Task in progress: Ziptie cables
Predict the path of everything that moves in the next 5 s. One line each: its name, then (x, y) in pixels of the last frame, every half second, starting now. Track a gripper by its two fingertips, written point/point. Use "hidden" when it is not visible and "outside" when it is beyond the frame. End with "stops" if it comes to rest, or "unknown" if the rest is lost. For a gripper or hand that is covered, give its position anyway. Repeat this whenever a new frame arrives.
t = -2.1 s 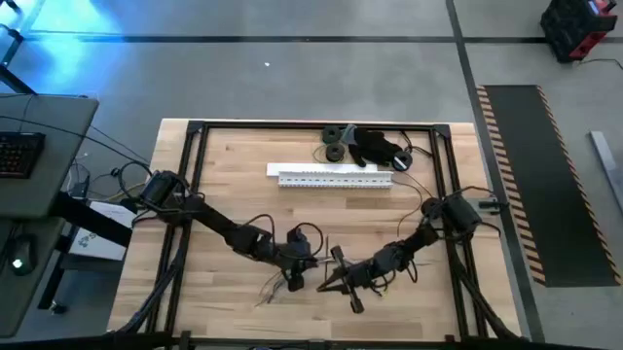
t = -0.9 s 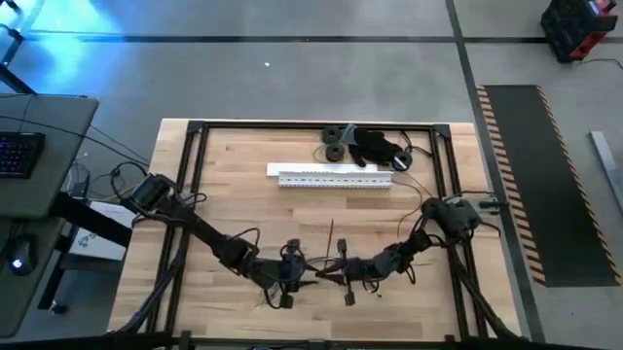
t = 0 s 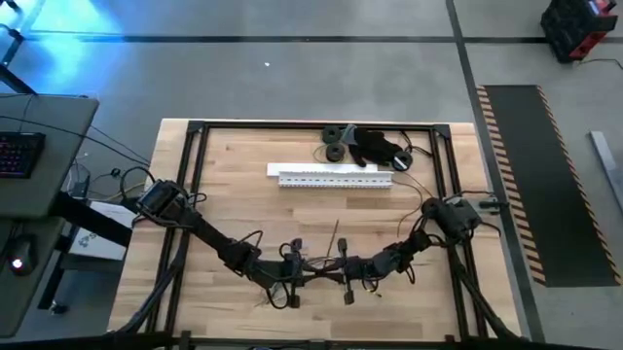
black zip tie: (330, 251) (331, 249) (331, 247) (330, 244) (329, 242) (328, 240) (329, 247) (333, 260) (337, 266) (341, 281) (349, 270)
right gripper: (314, 272)/(314, 274) (317, 263)/(316, 279) (328, 263)/(327, 279) (337, 238)/(333, 252) (332, 229)/(330, 240) (328, 220)/(327, 229) (329, 225)/(329, 232) (332, 239)/(334, 243) (331, 245)/(332, 248) (324, 248)/(325, 251) (329, 238)/(326, 254)

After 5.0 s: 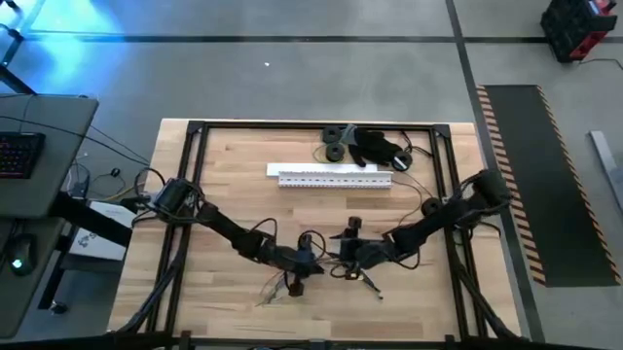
black zip tie: (349, 270) (343, 265) (341, 263) (334, 256) (332, 253) (335, 255) (338, 256) (338, 258) (354, 267) (374, 267) (378, 273)
left gripper: (324, 269)/(324, 272) (320, 246)/(320, 249) (318, 244)/(318, 247) (317, 244)/(317, 247) (318, 247)/(318, 250) (319, 250)/(319, 253) (318, 254)/(318, 257) (317, 257)/(317, 260) (317, 258)/(317, 261) (319, 261)/(319, 263) (337, 273)/(335, 281)
right gripper: (329, 238)/(326, 254) (349, 256)/(353, 270) (356, 271)/(359, 279) (343, 270)/(345, 275) (338, 268)/(339, 272) (339, 277)/(340, 281) (328, 282)/(329, 286) (319, 297)/(320, 300) (316, 301)/(317, 304) (322, 286)/(323, 289) (339, 286)/(339, 289)

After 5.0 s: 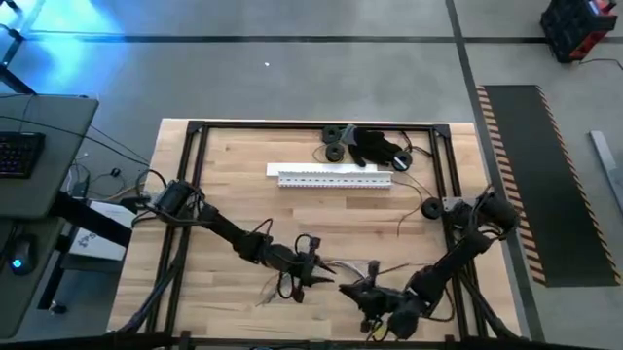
black zip tie: (378, 273) (386, 279) (387, 286) (387, 289) (386, 291) (365, 290) (337, 295) (326, 299) (334, 294) (337, 291) (341, 288)
left gripper: (337, 273)/(335, 281) (356, 288)/(351, 297) (356, 289)/(353, 298) (355, 290)/(353, 297) (354, 297)/(353, 300) (346, 290)/(345, 292) (328, 293)/(327, 296) (318, 301)/(317, 305) (323, 298)/(322, 300) (322, 293)/(321, 296) (320, 288)/(319, 291)
right gripper: (339, 286)/(339, 289) (343, 289)/(343, 291) (343, 290)/(343, 292) (344, 291)/(344, 294) (354, 280)/(351, 291) (362, 272)/(357, 287) (361, 263)/(356, 280) (354, 258)/(354, 275) (348, 261)/(354, 278) stops

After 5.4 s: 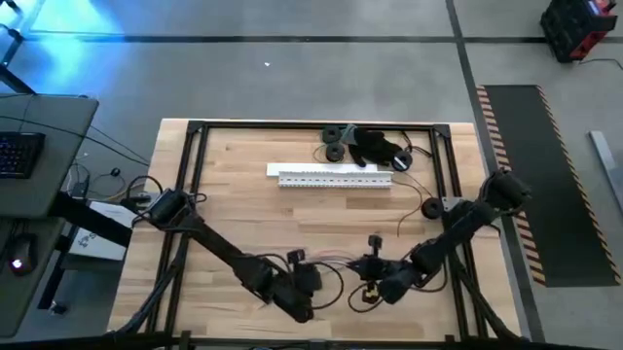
black zip tie: (344, 286) (355, 282) (367, 282) (371, 280) (364, 277) (359, 277) (355, 273) (347, 265) (337, 257) (329, 251) (329, 251)
left gripper: (319, 284)/(318, 288) (312, 277)/(311, 290) (305, 273)/(303, 292) (300, 273)/(298, 294) (300, 274)/(297, 296) (315, 263)/(311, 279) (332, 251)/(330, 259) (336, 251)/(335, 255) (329, 259)/(328, 263) (323, 266)/(322, 270) (320, 267)/(319, 271)
right gripper: (347, 264)/(356, 278) (349, 262)/(353, 277) (359, 265)/(359, 277) (365, 263)/(366, 268) (347, 248)/(348, 251) (349, 263)/(351, 266) (357, 280)/(359, 283) (354, 282)/(354, 285) (339, 274)/(340, 277) (328, 268)/(329, 272) (329, 273)/(329, 278)

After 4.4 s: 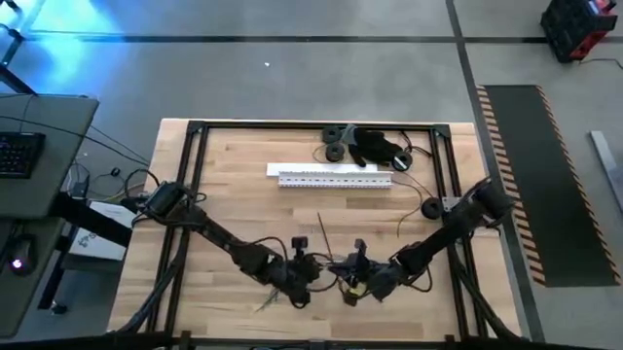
black zip tie: (329, 251) (329, 251) (330, 251) (331, 251) (333, 251) (334, 252) (337, 251) (337, 252) (337, 254) (337, 257) (338, 261)
left gripper: (323, 265)/(322, 269) (321, 267)/(320, 271) (318, 268)/(317, 272) (316, 269)/(315, 273) (316, 270)/(314, 275) (317, 273)/(313, 284) (332, 279)/(331, 290) (340, 280)/(338, 286) (343, 279)/(341, 283) (338, 277)/(337, 280) (334, 274)/(333, 278)
right gripper: (328, 267)/(329, 270) (328, 272)/(329, 277) (329, 276)/(329, 284) (329, 280)/(330, 289) (328, 285)/(330, 293) (329, 295)/(330, 298) (344, 281)/(345, 284) (344, 281)/(345, 284) (343, 275)/(343, 279) (341, 259)/(340, 267) (340, 243)/(337, 255)

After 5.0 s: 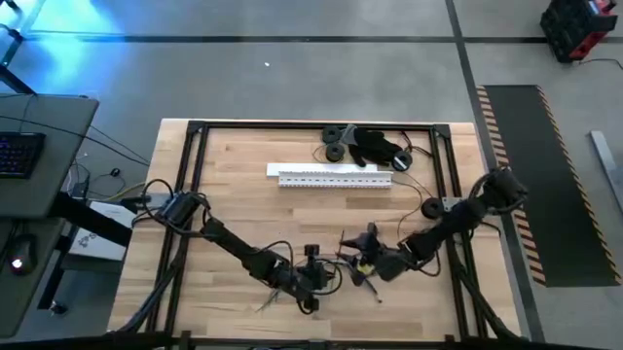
right gripper: (340, 243)/(337, 255) (339, 263)/(339, 271) (335, 274)/(336, 279) (336, 274)/(336, 280) (339, 273)/(337, 282) (341, 272)/(339, 285) (340, 273)/(338, 282) (336, 272)/(336, 276) (337, 272)/(337, 275) (341, 272)/(340, 278) (344, 271)/(343, 280)

